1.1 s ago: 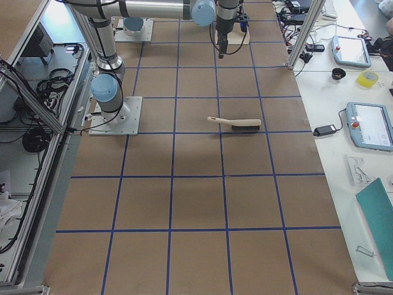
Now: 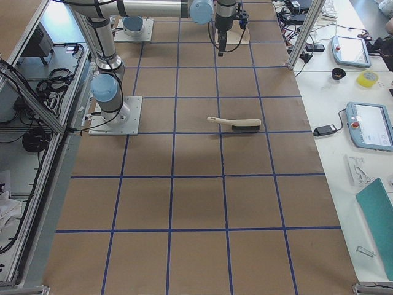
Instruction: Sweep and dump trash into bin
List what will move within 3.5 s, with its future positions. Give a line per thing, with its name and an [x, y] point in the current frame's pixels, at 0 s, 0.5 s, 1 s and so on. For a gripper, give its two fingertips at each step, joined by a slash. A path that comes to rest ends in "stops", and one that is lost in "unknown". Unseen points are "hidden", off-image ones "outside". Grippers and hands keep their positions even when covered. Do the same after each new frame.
robot's left gripper: outside outside outside outside outside outside/[213, 1] stops

